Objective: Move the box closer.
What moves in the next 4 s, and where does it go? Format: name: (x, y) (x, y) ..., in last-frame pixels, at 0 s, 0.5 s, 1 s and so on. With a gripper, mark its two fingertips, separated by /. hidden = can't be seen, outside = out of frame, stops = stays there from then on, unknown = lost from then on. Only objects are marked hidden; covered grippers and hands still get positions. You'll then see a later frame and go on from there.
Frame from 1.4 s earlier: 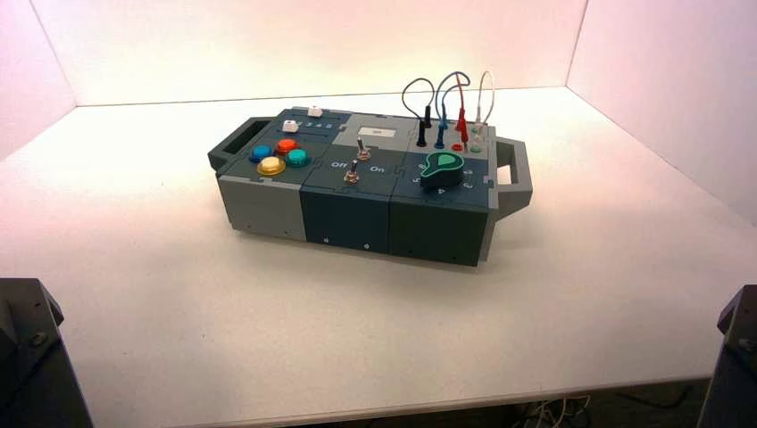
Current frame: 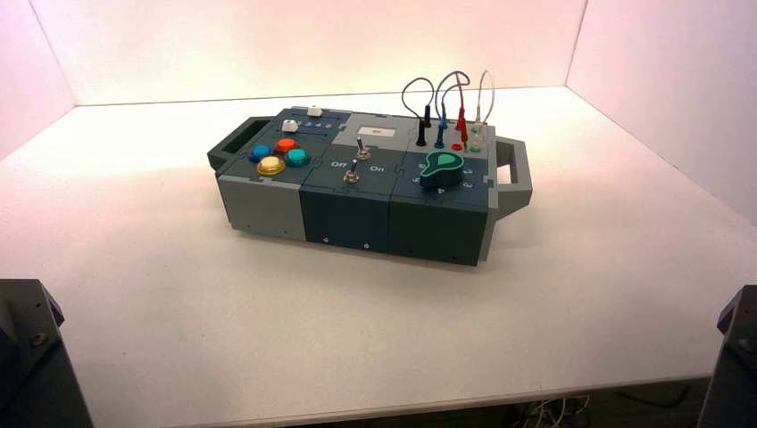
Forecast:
gray and blue control box: (370, 184) (370, 184) (370, 184) (370, 184) (369, 187) (367, 195) (362, 208) (358, 221) (354, 234)
robot's left gripper: outside (257, 30)/(257, 30) (304, 68)/(305, 69) (316, 96)/(316, 96) (319, 118)/(319, 118) (309, 130)/(309, 130) (306, 147)/(307, 147) (298, 157)/(298, 157) (303, 158)/(303, 158)
robot's right gripper: outside (468, 39)/(468, 39) (445, 81)/(445, 81) (440, 115)/(440, 115) (440, 121)/(440, 121) (442, 133)/(443, 133) (438, 145)/(438, 145) (446, 152)/(447, 152) (442, 153)/(443, 153)

